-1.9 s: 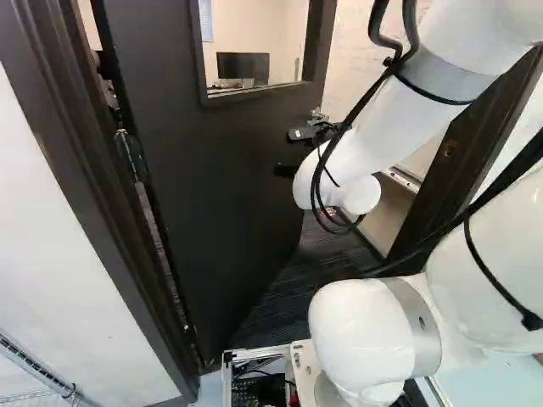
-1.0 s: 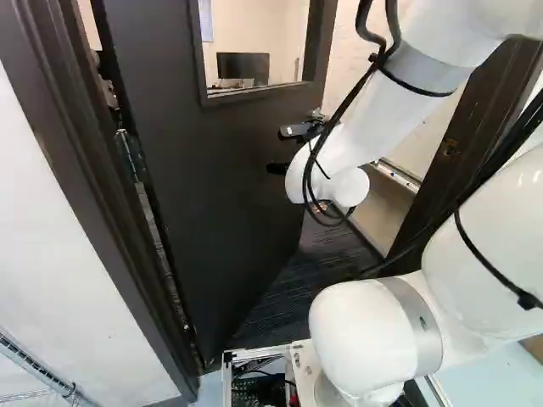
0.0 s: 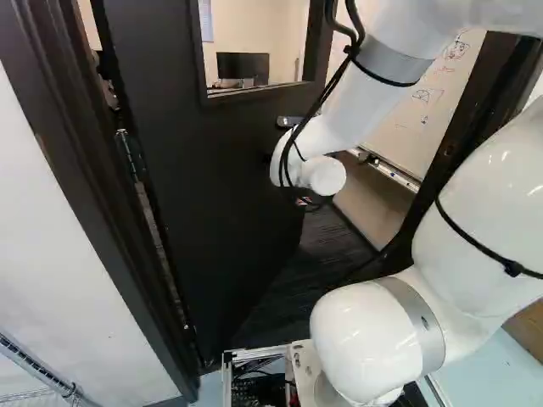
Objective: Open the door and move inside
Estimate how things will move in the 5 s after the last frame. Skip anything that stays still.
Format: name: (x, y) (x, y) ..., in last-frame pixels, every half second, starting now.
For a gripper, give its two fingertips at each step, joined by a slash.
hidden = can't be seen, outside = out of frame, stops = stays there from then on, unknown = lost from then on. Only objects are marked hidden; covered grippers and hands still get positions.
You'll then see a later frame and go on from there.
dark door with window: (215, 157) (209, 156) (204, 156) (198, 156) (193, 155) (188, 154) (181, 154) (175, 154) (170, 155) (165, 156) (159, 158)
robot's right gripper: (269, 154)/(303, 156) (261, 153)/(294, 154) (252, 152)/(286, 152) (243, 151)/(276, 150) (235, 151)/(268, 149) (225, 152)/(258, 147) (216, 151)/(248, 146) (208, 150)/(240, 144) (199, 149)/(231, 143) (190, 148)/(222, 142) (181, 147)/(213, 141)

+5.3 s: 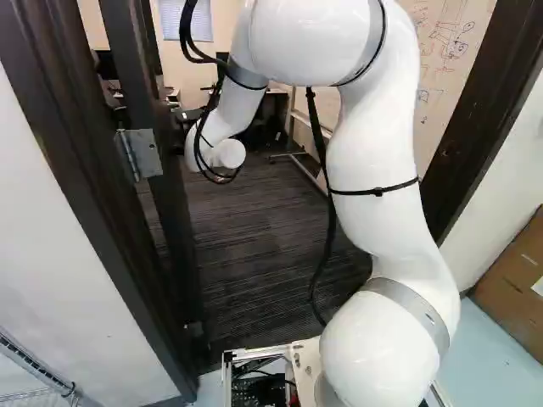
robot's right gripper: (176, 147)/(208, 140) (168, 146)/(200, 139) (161, 145)/(193, 139) (167, 145)/(198, 139) (179, 145)/(211, 139) (192, 145)/(223, 140) (204, 145)/(235, 140) (217, 145)/(247, 141) (229, 145)/(259, 142) (241, 145)/(271, 142) (254, 146)/(284, 144)

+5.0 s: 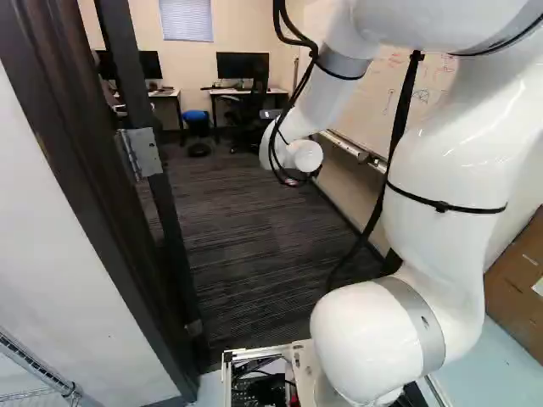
dark door with window: (148, 161) (148, 161) (148, 161) (148, 161) (148, 161) (148, 161) (148, 161) (145, 164) (132, 171) (120, 178) (102, 191)
robot's right gripper: (254, 146)/(284, 144) (258, 147)/(289, 145) (261, 150)/(292, 148) (267, 158)/(300, 156) (274, 170)/(309, 168) (279, 180)/(315, 178) (281, 184)/(318, 183) stops

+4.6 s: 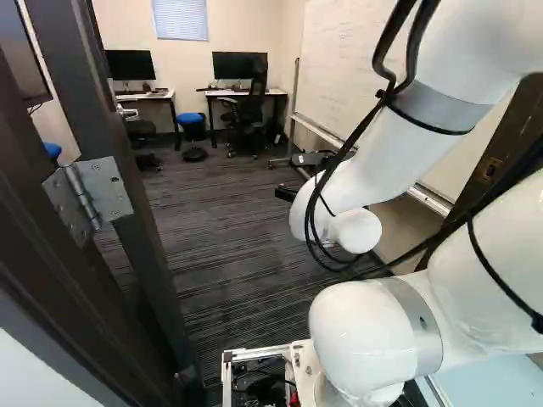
dark door with window: (117, 180) (99, 194) (85, 209) (78, 217) (81, 220) (80, 223) (75, 226) (70, 231) (64, 241) (62, 251) (60, 262)

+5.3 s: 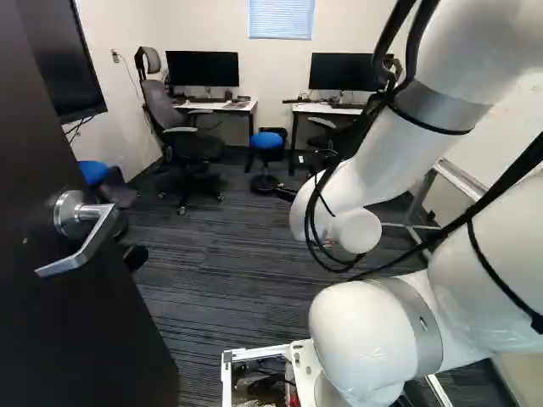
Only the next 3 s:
dark door with window: (59, 270) (55, 293) (42, 346) (19, 388) hidden hidden hidden

